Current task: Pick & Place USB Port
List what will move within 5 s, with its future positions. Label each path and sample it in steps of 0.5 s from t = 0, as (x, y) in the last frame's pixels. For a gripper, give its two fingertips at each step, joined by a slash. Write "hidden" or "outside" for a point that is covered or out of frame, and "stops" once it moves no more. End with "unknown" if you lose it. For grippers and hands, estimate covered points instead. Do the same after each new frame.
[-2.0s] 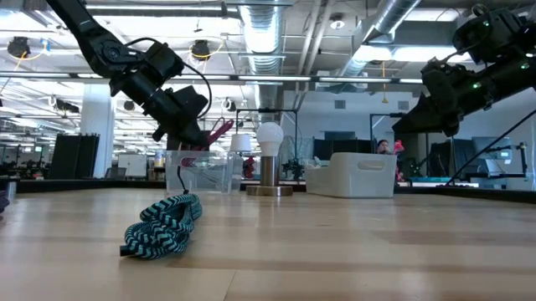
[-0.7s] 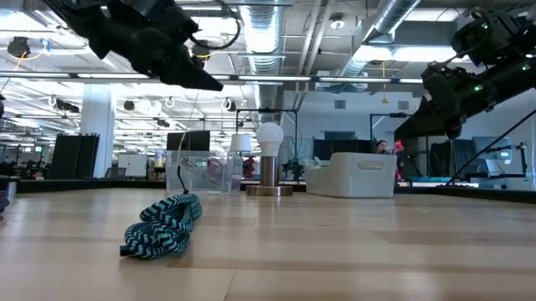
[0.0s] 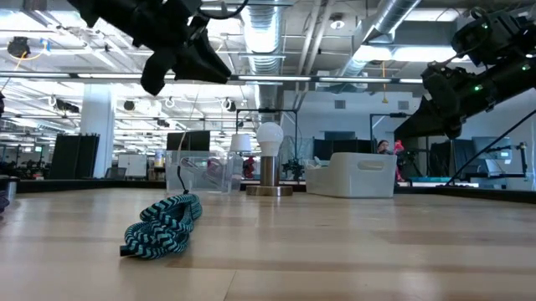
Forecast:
teal and black braided cable: (165, 224) (165, 224) (165, 224) (165, 224) (165, 224) (165, 224) (165, 224) (179, 223) (203, 203) (213, 155) (222, 107)
robot's left gripper: (229, 75)/(226, 80) (229, 97)/(217, 110) (243, 115)/(236, 120) (226, 132)/(218, 135) (221, 150)/(204, 154) (222, 140)/(195, 147) (207, 174)/(178, 180) (197, 196)/(172, 201) (199, 205)/(186, 207) (236, 158)/(235, 158) (225, 96)/(225, 96)
robot's right gripper: (395, 133)/(397, 135) (395, 133)/(397, 135) (396, 134)/(397, 136) (398, 138)/(400, 140) (398, 138)/(400, 140) (398, 138)/(400, 140) (400, 142)/(402, 143) (402, 144)/(403, 146) (403, 146)/(405, 147) (405, 148)/(406, 150) (406, 150)/(408, 151)

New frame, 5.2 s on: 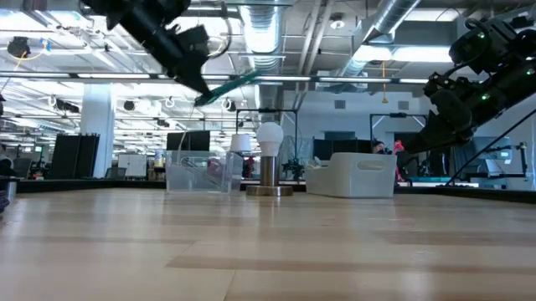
teal and black braided cable: (226, 88) (217, 115) (209, 142) (201, 165) (198, 173) stops
robot's left gripper: (210, 95)/(210, 95) (195, 135)/(195, 136) (191, 160)/(191, 160) (192, 158)/(195, 158) (204, 119)/(206, 120) (176, 70)/(176, 68) (128, 79)/(127, 73) (82, 97)/(78, 87) (47, 143)/(39, 139) (103, 137)/(97, 136) (102, 150)/(84, 150)

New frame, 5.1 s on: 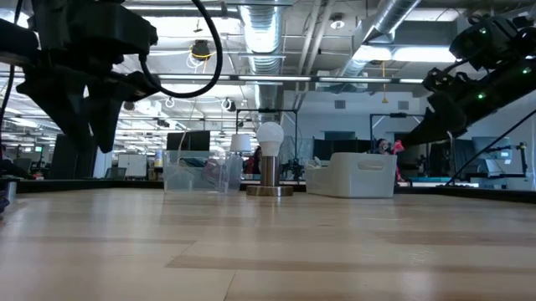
dark purple braided cable: (2, 202) (2, 202) (2, 202) (2, 202) (2, 202) (2, 202) hidden hidden (142, 154) (195, 112) (205, 129)
robot's left gripper: (107, 150)/(89, 151) (117, 149)/(101, 150) (128, 149)/(114, 150) (132, 148)/(118, 149) (81, 168)/(57, 168) (58, 162)/(25, 160) (9, 200)/outside outside (123, 160)/(120, 160) (197, 104)/(197, 104) (204, 127)/(205, 127)
robot's right gripper: (402, 143)/(403, 144) (407, 140)/(408, 141) (416, 77)/(411, 81) (449, 54)/(440, 59) (448, 60)/(439, 66) (447, 61)/(438, 66) (447, 61)/(438, 66) (448, 61)/(438, 67) (445, 63)/(436, 69) (445, 63)/(436, 69) (438, 69)/(431, 74)

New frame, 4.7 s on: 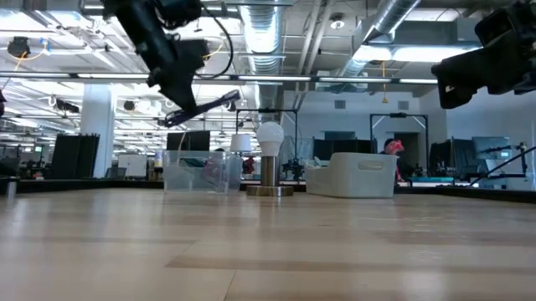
dark purple braided cable: (200, 110) (209, 142) (204, 157) (201, 166) stops
robot's left gripper: (194, 114)/(194, 114) (206, 145)/(207, 145) (203, 155)/(208, 155) (213, 153)/(218, 153) (189, 137)/(190, 137) (167, 97)/(163, 94) (102, 118)/(86, 118) (56, 132)/(29, 131) (27, 132)/outside outside outside
robot's right gripper: (443, 65)/(434, 70) (438, 69)/(431, 74) (438, 69)/(431, 74) (438, 69)/(431, 74) (436, 71)/(429, 76) (432, 74)/(426, 79) (425, 76)/(421, 80) stops

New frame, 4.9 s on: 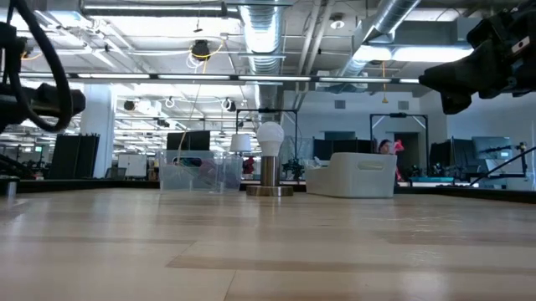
light purple coiled cable: hidden hidden (35, 199) (137, 141) (226, 69) (240, 60) (254, 50) (260, 41) stops
robot's left gripper: outside outside outside (154, 136)/(152, 136) (226, 77)/(226, 76) (241, 55)/(241, 54) (256, 65)/(256, 65) (259, 49)/(259, 48) stops
robot's right gripper: (425, 76)/(421, 81) (425, 76)/(421, 81) (425, 76)/(421, 81) (423, 77)/(419, 81) (411, 78)/(411, 83) (417, 60)/(414, 65) (399, 60)/(396, 65) (357, 40)/(356, 45) (329, 67)/(329, 68) (295, 31)/(295, 31) (279, 24)/(280, 34)

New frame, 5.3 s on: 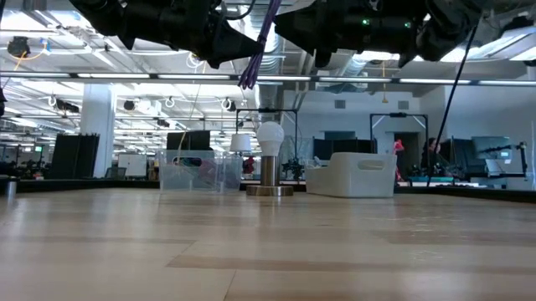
light purple coiled cable: (261, 42) (261, 41) (259, 47) (264, 56) (291, 70) (319, 84) (344, 121) (348, 146) (340, 159) (333, 167) (333, 167)
robot's left gripper: (261, 50)/(261, 49) (261, 49)/(261, 48) (258, 60)/(258, 59) (258, 59)/(258, 58) (250, 64)/(250, 63) (209, 56)/(209, 56) (195, 39)/(195, 39) (195, 39)/(195, 39) (195, 39)/(195, 38) (194, 43)/(194, 43) (177, 81)/(176, 81)
robot's right gripper: (274, 22)/(275, 30) (268, 27)/(269, 34) (240, 41)/(241, 45) (243, 40)/(243, 40) (260, 41)/(260, 42) (304, 71)/(304, 72) (328, 125)/(328, 125) (339, 143)/(341, 143) (332, 135)/(342, 135) (322, 115)/(331, 117) (328, 100)/(331, 100)

